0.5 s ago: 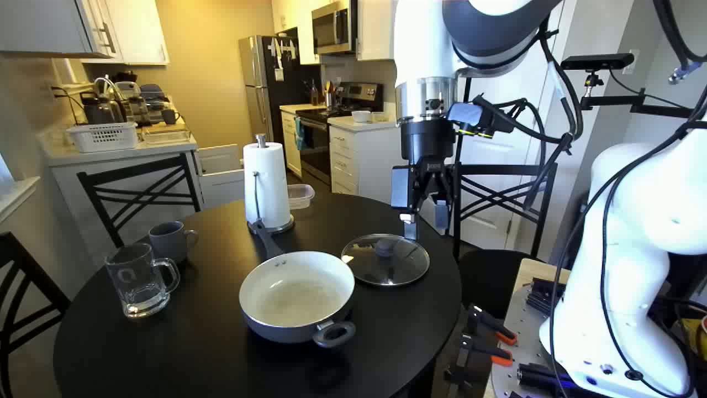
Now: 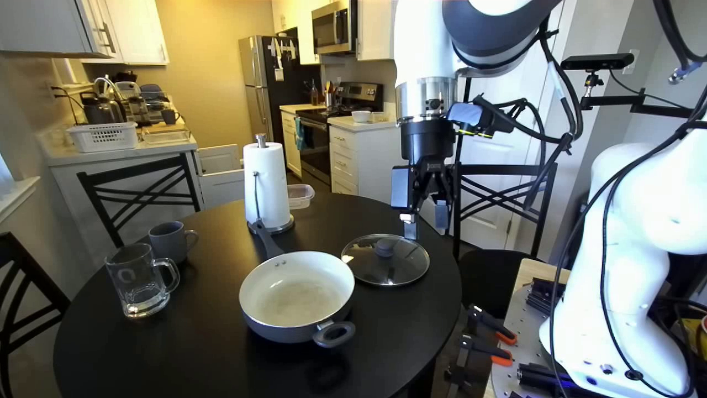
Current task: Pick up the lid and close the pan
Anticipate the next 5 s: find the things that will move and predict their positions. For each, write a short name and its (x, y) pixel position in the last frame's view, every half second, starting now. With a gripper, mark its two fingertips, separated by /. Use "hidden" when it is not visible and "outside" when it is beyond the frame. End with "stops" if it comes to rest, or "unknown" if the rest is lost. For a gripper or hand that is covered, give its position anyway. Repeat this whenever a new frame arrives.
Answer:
gripper: (442, 228)/(413, 239) (442, 219)/(412, 229) (437, 233)/(407, 247) (421, 239)/(388, 244) (420, 240)/(386, 238) (420, 240)/(386, 238) (421, 231)/(389, 229) (407, 241)/(378, 239) (402, 246)/(374, 241) stops

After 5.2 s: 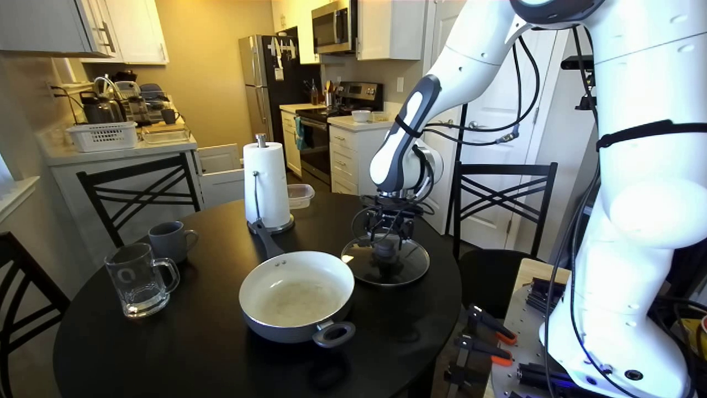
glass lid with grey knob: (384, 260) (385, 260) (393, 247) (378, 208) (345, 223) (312, 242) (303, 267) (291, 273) (295, 276) stops
gripper: (399, 249)/(373, 243) (394, 249)/(378, 246) (400, 238)/(383, 237) (385, 194)/(367, 195) (362, 200)/(343, 202) (321, 223)/(301, 227) (313, 249)/(294, 256) (300, 253)/(281, 260) (304, 263)/(287, 272) (308, 257)/(292, 266) (308, 257)/(291, 266)

